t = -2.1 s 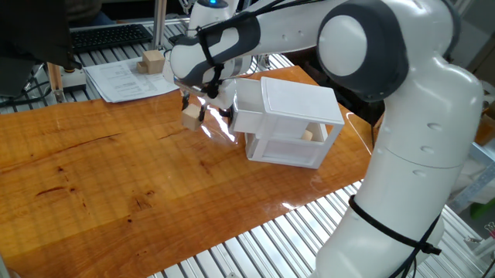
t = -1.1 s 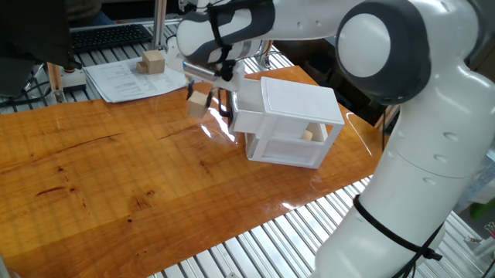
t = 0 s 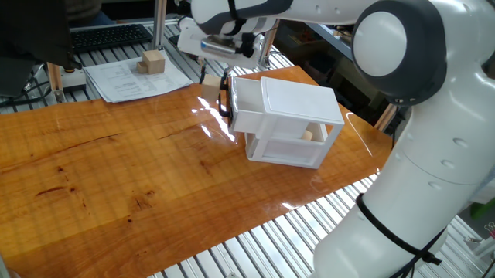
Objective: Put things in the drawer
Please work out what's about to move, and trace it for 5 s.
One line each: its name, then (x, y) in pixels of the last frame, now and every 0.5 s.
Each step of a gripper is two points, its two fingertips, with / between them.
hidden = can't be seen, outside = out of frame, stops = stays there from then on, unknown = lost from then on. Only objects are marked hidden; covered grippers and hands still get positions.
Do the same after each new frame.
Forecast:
light wooden cube: (211, 87) (220, 84) (221, 83) (221, 83) (222, 83) (229, 79) (235, 80) (244, 83) (247, 88) (250, 93) (250, 94)
gripper: (219, 88)/(204, 84) (226, 83)/(211, 80) (228, 82)/(213, 79) (228, 82)/(213, 80) (228, 82)/(213, 80) (232, 80)/(217, 78) (245, 76)/(230, 75) (250, 79)/(236, 78) (254, 88)/(240, 87) (256, 91)/(242, 90) (257, 94)/(243, 93)

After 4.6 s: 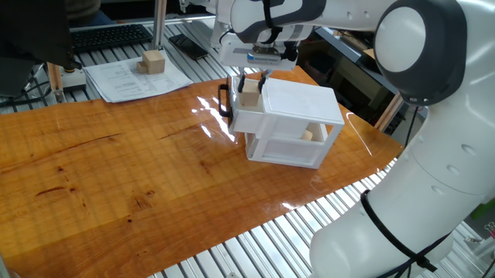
light wooden cube: (250, 93) (249, 94) (249, 96) (255, 109) stops
gripper: (256, 92)/(242, 91) (257, 94)/(243, 93) (257, 94)/(243, 94) (257, 94)/(243, 94) (263, 95)/(236, 93) (262, 92)/(234, 90) (255, 90)/(226, 88) (245, 91)/(216, 87) (236, 91)/(206, 86) (230, 91)/(201, 85) (228, 90)/(199, 84)

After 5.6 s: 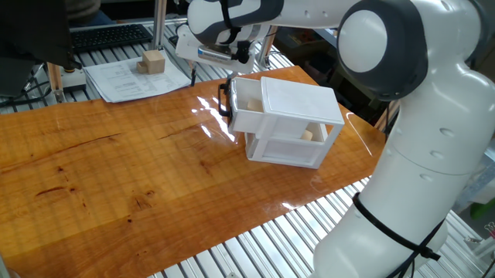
white drawer with black handle: (274, 111) (274, 111) (274, 111) (278, 112) (286, 113) (293, 114) (297, 115) (300, 115) (302, 116) stops
gripper: (223, 93)/(195, 86) (224, 95)/(195, 89) (226, 97)/(197, 92) (233, 97)/(204, 92) (240, 98)/(212, 94) (250, 99)/(222, 96) (253, 100)/(225, 97) (257, 101)/(229, 99) (259, 102)/(231, 101) stops

